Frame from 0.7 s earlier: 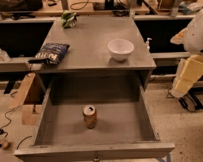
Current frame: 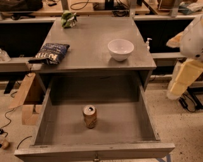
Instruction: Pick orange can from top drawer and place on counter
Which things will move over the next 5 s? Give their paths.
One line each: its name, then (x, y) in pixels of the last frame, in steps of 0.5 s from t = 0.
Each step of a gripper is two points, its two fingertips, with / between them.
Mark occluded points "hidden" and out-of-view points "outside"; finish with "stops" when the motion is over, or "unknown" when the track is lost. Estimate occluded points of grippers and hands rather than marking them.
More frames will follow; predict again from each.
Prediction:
orange can: (90, 117) (90, 117) (90, 117) (90, 117) (90, 117) (90, 117) (90, 117) (88, 118) (86, 109) (83, 91) (77, 60)
robot gripper with yellow fingers: (167, 44)/(171, 97) (148, 56)/(148, 102) (130, 67)/(125, 108) (125, 70)/(117, 109) (119, 75)/(112, 114) (108, 86)/(104, 124) (95, 97)/(95, 133) (84, 105)/(83, 129) (78, 99)/(76, 116) (75, 80)/(71, 95) (68, 47)/(64, 61)

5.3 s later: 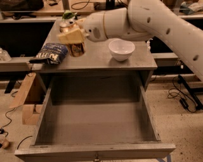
orange can: (73, 38) (72, 25) (73, 21) (74, 11) (79, 13) (85, 19) (91, 25) (91, 26) (91, 26) (92, 28) (92, 30)
robot gripper with yellow fingers: (63, 25)/(58, 37) (63, 14)/(57, 21) (64, 9)/(58, 16) (69, 0)/(62, 4) (76, 3)/(68, 6) (85, 10)/(76, 12) (91, 17)/(82, 18) (92, 18)/(83, 20) (92, 18)/(82, 20) (98, 18)/(78, 21) (103, 18)/(74, 22)

